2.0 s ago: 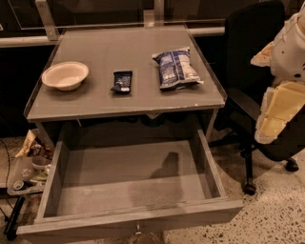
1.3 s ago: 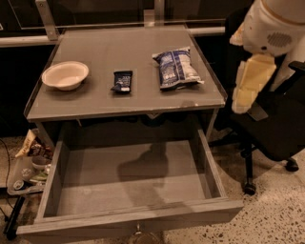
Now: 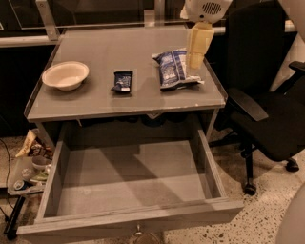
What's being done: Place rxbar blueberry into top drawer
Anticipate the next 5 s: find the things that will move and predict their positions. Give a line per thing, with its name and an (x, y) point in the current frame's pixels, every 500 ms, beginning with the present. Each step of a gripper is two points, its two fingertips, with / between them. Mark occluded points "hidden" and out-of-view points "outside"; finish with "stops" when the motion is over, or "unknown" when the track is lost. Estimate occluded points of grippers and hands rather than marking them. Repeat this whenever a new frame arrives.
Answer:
robot gripper with yellow fingers: (192, 73)/(182, 17) (163, 72)/(149, 20) (143, 74)/(127, 24) (132, 78)/(117, 30) (131, 84)/(122, 42) (130, 86)/(124, 47) (124, 97)/(120, 59) (124, 98)/(119, 64) (121, 96)/(117, 71) (121, 94)/(117, 74) (120, 91)/(118, 77)

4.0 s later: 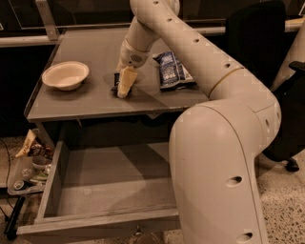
dark blue rxbar snack bar: (122, 83) (122, 83) (121, 83) (122, 81) (129, 86) (135, 93) (137, 102) (142, 124) (144, 140) (142, 147) (141, 153)
robot gripper with yellow fingers: (121, 96)/(117, 71) (121, 94)/(117, 74) (120, 91)/(118, 77) (121, 87)/(119, 78) (128, 91)/(126, 83) (134, 98)/(132, 89) (135, 107)/(134, 98) (139, 126)/(137, 118) (141, 141)/(139, 133) (140, 148)/(138, 141) (139, 155)/(138, 147)

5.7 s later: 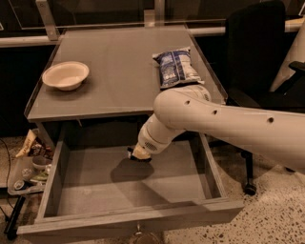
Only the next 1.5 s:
dark blue rxbar snack bar: (140, 154) (137, 158) (136, 161) (136, 161)
robot gripper with yellow fingers: (138, 157)/(137, 149) (135, 160)/(134, 153) (134, 163)/(133, 156) (134, 163)/(133, 156)

